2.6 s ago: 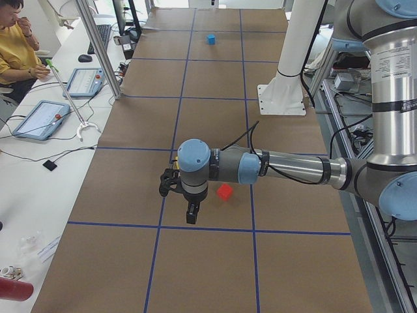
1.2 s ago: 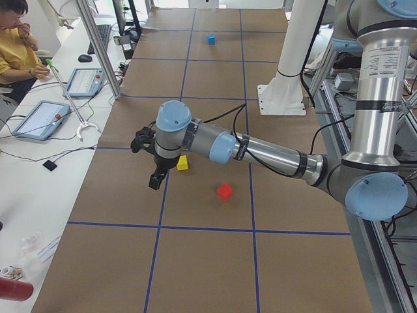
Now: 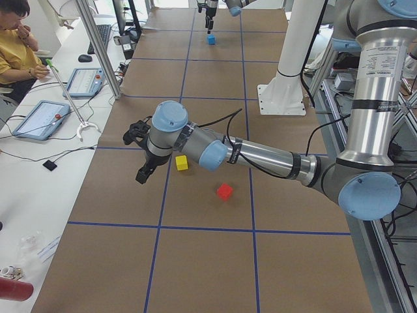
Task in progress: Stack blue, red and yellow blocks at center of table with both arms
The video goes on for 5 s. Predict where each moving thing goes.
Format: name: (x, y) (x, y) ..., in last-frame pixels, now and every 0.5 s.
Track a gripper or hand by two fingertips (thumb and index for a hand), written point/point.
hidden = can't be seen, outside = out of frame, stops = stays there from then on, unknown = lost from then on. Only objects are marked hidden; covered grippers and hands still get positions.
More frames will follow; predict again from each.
blue block: (211, 39) (211, 39) (209, 39) (207, 40) (202, 45) (191, 68) (195, 91) (198, 95) stops
hand on the left: (18, 29)/(19, 26) (16, 30)/(17, 27) (16, 30)/(16, 26) (16, 30)/(16, 26) (19, 32)/(21, 29) (34, 42)/(40, 41) (31, 37)/(30, 31) (35, 41)/(42, 43) (29, 36)/(34, 35) (22, 30)/(25, 26) (18, 26)/(19, 20)
robot's left gripper: (143, 181)/(159, 163) (143, 180)/(159, 163) (143, 180)/(159, 163) (143, 181)/(159, 163) (144, 181)/(159, 164) (144, 181)/(159, 163) (144, 182)/(159, 165) (144, 183)/(159, 165) (144, 183)/(159, 165) (144, 177)/(159, 159) (162, 164)/(173, 146)
robot's right gripper: (208, 37)/(206, 32) (210, 41)/(208, 36) (211, 44)/(209, 39) (209, 44)/(207, 41) (194, 49)/(194, 46) (190, 71)/(191, 67) (193, 95)/(194, 90) (198, 99)/(198, 94) (197, 99)/(198, 91) (179, 74)/(182, 67) (173, 32)/(173, 26)

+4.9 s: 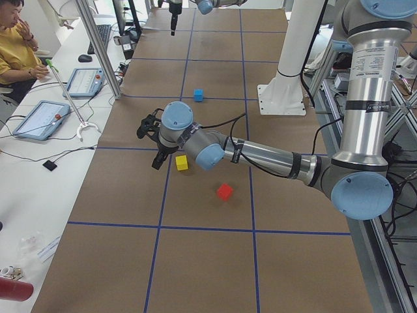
red block: (224, 192) (224, 192) (224, 192) (224, 192) (224, 192) (224, 192) (225, 192) (227, 187) (213, 159) (198, 123) (194, 100)
robot's left gripper: (156, 166)/(168, 148) (175, 167)/(182, 150) (197, 182)/(208, 168) (213, 188)/(223, 174) (219, 196)/(229, 181) (219, 199)/(229, 185) (219, 198)/(229, 186) (223, 191)/(229, 183) (208, 163)/(213, 155) (190, 116)/(194, 109) (193, 91)/(195, 85)
robot's right gripper: (172, 40)/(173, 34) (179, 19)/(177, 13) (186, 12)/(183, 7) (187, 12)/(184, 7) (187, 12)/(184, 7) (187, 12)/(184, 7) (187, 12)/(184, 7) (187, 12)/(184, 7) (189, 13)/(186, 7) (192, 12)/(190, 7) (192, 11)/(191, 6)

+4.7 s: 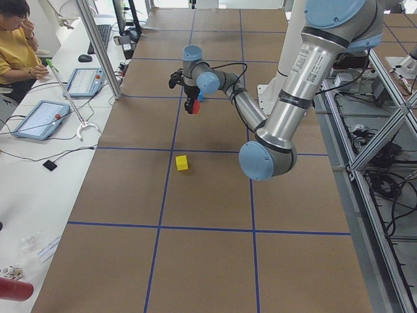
red block: (194, 107) (195, 93) (196, 81) (197, 84) (197, 87) (198, 88) (198, 88) (198, 88) (198, 89) (198, 89) hidden
robot's left gripper: (191, 101)/(194, 95) (193, 87)/(195, 81) (194, 88)/(195, 83) (195, 92)/(197, 87) (195, 94)/(197, 88) (196, 94)/(198, 89) (196, 94)/(198, 89) (196, 94)/(198, 89) (195, 93)/(199, 84) (184, 102)/(191, 92) (176, 138)/(186, 127)

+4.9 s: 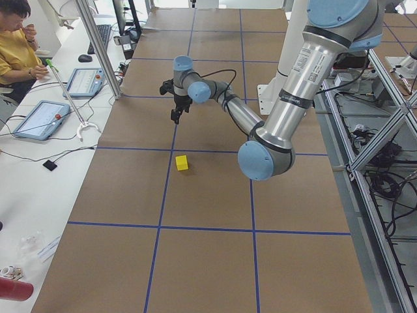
yellow block: (182, 162) (182, 162) (182, 162) (182, 162) (181, 156) (180, 150) (180, 143) (187, 110) (194, 81) stops
hand on the left: (24, 30)/(30, 25) (22, 30)/(26, 26) (21, 31)/(23, 27) (20, 33)/(22, 28) (21, 33)/(22, 28) (21, 33)/(23, 28) (22, 33)/(23, 29) (29, 38)/(34, 37) (34, 41)/(41, 42) (24, 31)/(28, 28) (15, 20)/(15, 15)
hand on the right: (45, 66)/(48, 70) (45, 66)/(48, 70) (45, 66)/(48, 70) (45, 66)/(48, 70) (45, 66)/(48, 70) (45, 66)/(48, 70) (45, 66)/(48, 70) (45, 66)/(48, 70) (46, 65)/(49, 69) (50, 59)/(54, 61) (55, 54)/(59, 54)
robot's left gripper: (176, 128)/(186, 118) (182, 158)/(191, 145) (178, 165)/(180, 151) (177, 166)/(179, 152) (179, 168)/(181, 155) (180, 169)/(182, 160) (179, 152)/(181, 144) (185, 108)/(187, 102) (195, 84)/(196, 79) stops

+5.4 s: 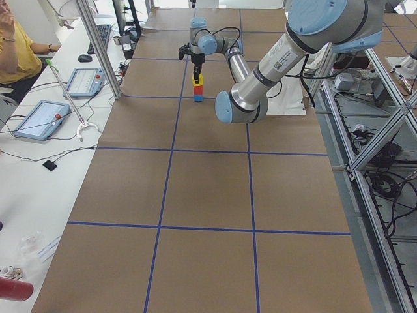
hand on the left: (7, 12)/(4, 3) (5, 11)/(3, 3) (6, 12)/(4, 5) (7, 14)/(6, 7) (13, 20)/(13, 14) (20, 27)/(23, 24) (27, 33)/(32, 33) outside outside outside outside
hand on the right: (59, 49)/(63, 47) (59, 49)/(63, 47) (59, 49)/(63, 47) (59, 49)/(63, 47) (59, 49)/(63, 47) (59, 49)/(63, 47) (59, 49)/(63, 47) (54, 55)/(57, 55) (48, 61)/(52, 64) (45, 65)/(48, 69) (45, 65)/(48, 69)
robot's left gripper: (197, 85)/(199, 80) (198, 85)/(199, 80) (198, 85)/(199, 79) (191, 83)/(194, 74) (167, 107)/(177, 96) (158, 171)/(169, 156) (173, 214)/(182, 195) (182, 223)/(189, 200) (185, 228)/(191, 205) stops
robot's right gripper: (192, 10)/(191, 5) (192, 11)/(191, 5) (193, 11)/(191, 5) (193, 11)/(191, 5) (197, 11)/(195, 5) (203, 7)/(201, 1) (204, 7)/(203, 1) stops

